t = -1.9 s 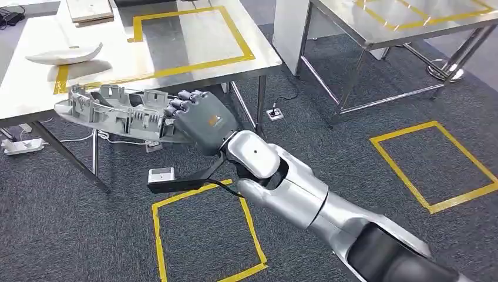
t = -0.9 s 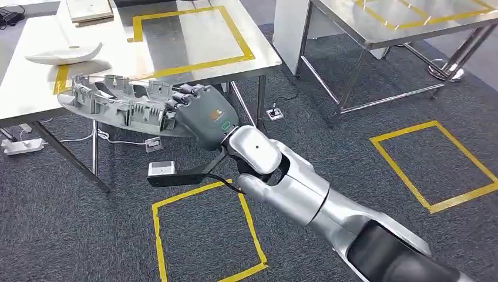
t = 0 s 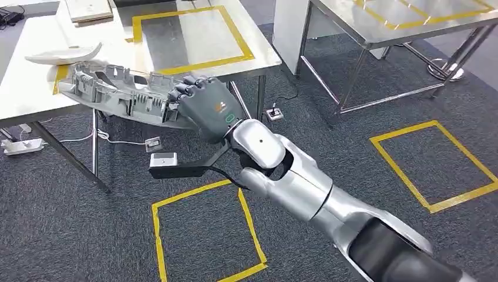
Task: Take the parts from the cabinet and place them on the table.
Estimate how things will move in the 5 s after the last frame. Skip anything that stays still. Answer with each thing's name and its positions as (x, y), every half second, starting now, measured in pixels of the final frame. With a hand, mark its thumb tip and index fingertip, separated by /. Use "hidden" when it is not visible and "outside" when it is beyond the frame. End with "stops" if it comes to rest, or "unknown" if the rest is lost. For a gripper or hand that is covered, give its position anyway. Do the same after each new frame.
silver plastic hubcap: (132, 97) (132, 91) (140, 86) (128, 91) (140, 83) (130, 86) (143, 82) (140, 85) (142, 85) (171, 74) (209, 66)
right robot hand: (179, 116)/(169, 97) (180, 109)/(170, 90) (178, 107)/(169, 88) (178, 107)/(168, 87) (178, 105)/(168, 86) (179, 105)/(169, 85) (179, 103)/(169, 84) (182, 103)/(172, 83) (185, 99)/(176, 80) (201, 85)/(193, 68) (224, 73)/(218, 59)

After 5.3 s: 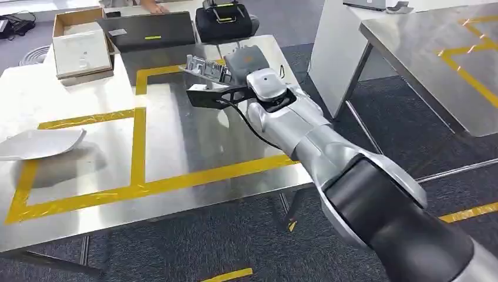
silver plastic hubcap: (216, 72) (216, 109) (219, 131) (223, 128) (219, 122) (224, 107) (222, 94) (222, 83) (226, 73) (231, 62) (227, 51)
right robot hand: (229, 76)/(222, 62) (216, 87)/(210, 71) (192, 96)/(183, 64) (169, 86)/(160, 33) (173, 53)/(176, 0) (221, 84)/(233, 33) (247, 109)/(258, 63) (269, 142)/(280, 113) (299, 183)/(315, 178) outside outside

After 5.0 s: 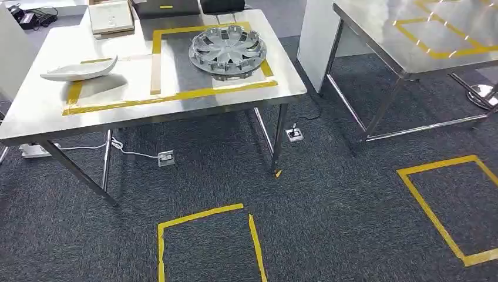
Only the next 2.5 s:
silver plastic hubcap: (227, 51) (232, 40) (237, 31) (240, 29) (236, 23) (234, 22)

